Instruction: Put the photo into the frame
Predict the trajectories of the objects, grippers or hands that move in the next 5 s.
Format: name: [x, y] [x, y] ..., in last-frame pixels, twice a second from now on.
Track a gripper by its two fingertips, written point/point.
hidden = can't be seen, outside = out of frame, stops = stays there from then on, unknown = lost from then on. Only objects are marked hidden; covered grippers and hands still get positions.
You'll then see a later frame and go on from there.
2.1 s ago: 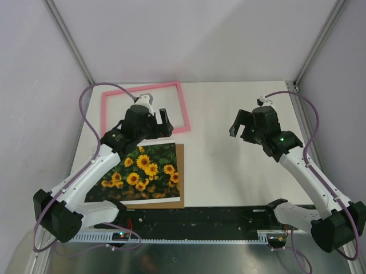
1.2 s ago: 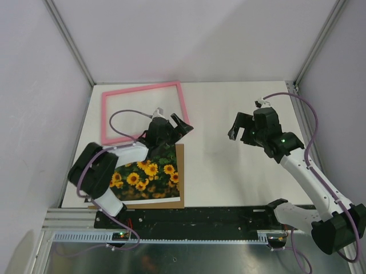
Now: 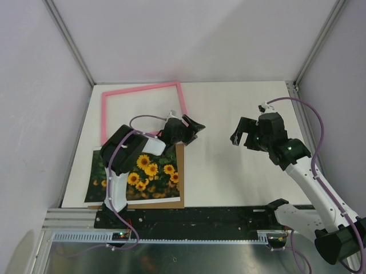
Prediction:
clear plastic sheet: [220, 140] [220, 140] [208, 130] [197, 121] [195, 124] [193, 126] [185, 131] [181, 128] [176, 124] [172, 120] [173, 117]
robot's left gripper: [197, 135]/[204, 127] [202, 134]/[203, 133] [197, 119]/[197, 119] [178, 133]/[178, 133] [174, 138]/[174, 138] [171, 129]/[171, 129] [168, 126]/[168, 126] [167, 118]/[167, 118] [163, 105]/[163, 105] [159, 96]/[159, 96] [156, 87]/[156, 87]
robot's right gripper: [232, 138]/[251, 142] [232, 140]/[251, 144] [235, 132]/[253, 137] [228, 123]/[245, 127] [232, 112]/[243, 117] [237, 106]/[244, 107] [235, 103]/[240, 102] [238, 116]/[246, 121] [215, 134]/[221, 138] [210, 125]/[213, 131] [213, 120]/[213, 128]

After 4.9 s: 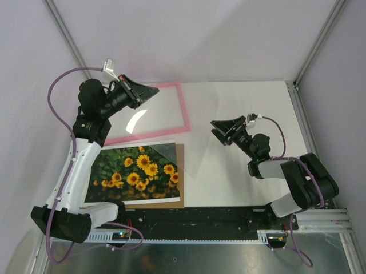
clear plastic sheet: [173, 117] [173, 115] [174, 114] [177, 115] [180, 116] [180, 115] [181, 114] [186, 112] [202, 112] [222, 119] [241, 125]
robot's left gripper: [157, 89]/[157, 89] [156, 85]/[156, 85] [152, 83]/[152, 83] [147, 90]/[147, 90] [149, 94]/[149, 94] [148, 96]/[148, 96] [148, 96]/[148, 96] [155, 99]/[155, 99] [151, 106]/[157, 98] [139, 121]/[147, 109] [148, 127]/[156, 115]
robot's right gripper: [212, 121]/[212, 128] [209, 118]/[207, 125] [207, 111]/[204, 119] [216, 111]/[211, 113] [212, 118]/[212, 120] [211, 117]/[212, 118] [211, 116]/[211, 117] [212, 119]/[212, 119] [229, 119]/[229, 119] [242, 126]/[242, 126] [250, 127]/[250, 127]

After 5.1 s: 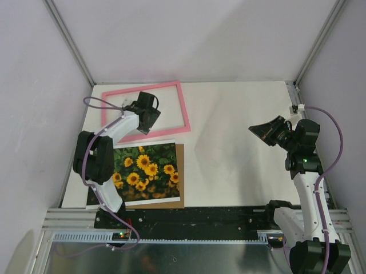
pink picture frame: [144, 112] [144, 112] [144, 112] [146, 112] [160, 111] [160, 111] [165, 113] [173, 121] [185, 134] [188, 141] [188, 142]
clear plastic sheet: [242, 126] [242, 126] [242, 126] [242, 126] [243, 126] [244, 126] [254, 126] [267, 127] [274, 129] stops
robot's left gripper: [149, 129]/[156, 117] [147, 136]/[153, 124] [145, 138]/[150, 127] [145, 139]/[150, 130] [147, 133]/[147, 133] [145, 133]/[146, 132] [142, 127]/[143, 127] [143, 126]/[143, 126] [154, 128]/[155, 128] [156, 134]/[158, 134] [151, 129]/[165, 128]
robot's right gripper: [250, 127]/[250, 127] [250, 128]/[250, 128] [251, 128]/[251, 128] [250, 129]/[250, 129] [251, 129]/[251, 129] [251, 128]/[251, 128] [258, 125]/[258, 125] [273, 125]/[273, 125] [277, 125]/[277, 125] stops

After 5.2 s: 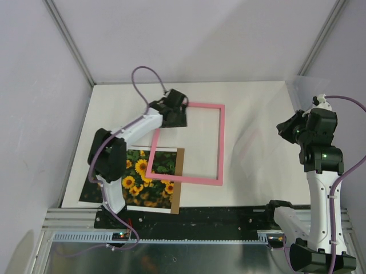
pink picture frame: [188, 142] [188, 142] [188, 142] [187, 138] [186, 117] [211, 102] [215, 108] [211, 116] [206, 120] [201, 121] [197, 121]
clear plastic sheet: [277, 129] [281, 131] [282, 132] [282, 132] [281, 131] [277, 129] [273, 127] [268, 126] [263, 125] [258, 123] [254, 122]
robot's left gripper: [169, 125]/[183, 125] [208, 139]/[221, 139] [214, 142]/[224, 143] [220, 142]/[221, 142] [219, 113]/[220, 113] [236, 78]/[237, 77] [238, 98]/[239, 97] [222, 98]/[223, 98] [210, 98]/[210, 97] [203, 99]/[203, 96] [198, 99]/[199, 93]
robot's right gripper: [279, 125]/[279, 125] [282, 130]/[282, 130] [282, 130]/[282, 130] [282, 130]/[282, 130] [281, 130]/[281, 130] [279, 125]/[279, 125] [279, 124]/[279, 124] [273, 123]/[273, 123] [264, 122]/[264, 122] [259, 121]/[259, 121] [254, 120]/[254, 120]

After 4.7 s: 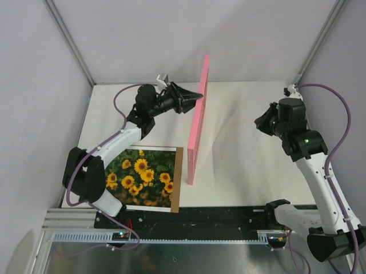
pink picture frame: [198, 121] [195, 121] [192, 121] [185, 122] [183, 122] [197, 129] [210, 138] [213, 140] stops
clear plastic sheet: [256, 123] [252, 122] [249, 121] [248, 121] [249, 121] [265, 117] [273, 116] [247, 118] [227, 128] [222, 134] [221, 137]
robot's left gripper: [201, 99]/[202, 95] [194, 101]/[195, 94] [187, 101]/[190, 94] [185, 102]/[189, 96] [177, 106]/[182, 102] [176, 123]/[181, 121] [178, 139]/[183, 137] [175, 133]/[183, 131] [171, 135]/[179, 134] [172, 141]/[179, 141] [177, 141]/[182, 142]
robot's right gripper: [257, 121]/[257, 121] [253, 120]/[253, 120] [251, 121]/[251, 121] [250, 120]/[250, 120] [251, 120]/[251, 120] [263, 116]/[263, 116] [271, 113]/[271, 113] [255, 109]/[255, 109] [242, 111]/[242, 111] [244, 118]/[244, 118] [243, 120]/[243, 120]

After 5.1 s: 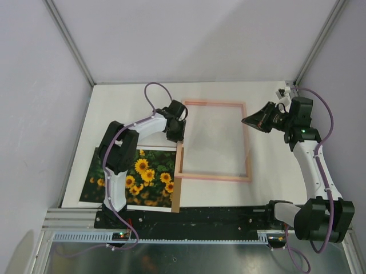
pink picture frame: [213, 140] [210, 146] [206, 150] [203, 155] [201, 158] stops
clear plastic sheet: [221, 137] [218, 139] [214, 144] [209, 151] [205, 156] [203, 156] [204, 155] [203, 156] [202, 157] stops
robot's left gripper: [178, 141]/[182, 142] [179, 140]/[179, 140] [170, 148]/[170, 148] [165, 155]/[168, 155] [155, 149]/[168, 149] [152, 148]/[163, 148] stops
robot's right gripper: [243, 120]/[243, 120] [242, 119]/[242, 119] [231, 125]/[231, 125] [223, 136]/[223, 136] [223, 139]/[223, 139] [219, 136]/[219, 136] [223, 133]/[223, 133] [220, 136]/[220, 136] [217, 138]/[217, 138] stops

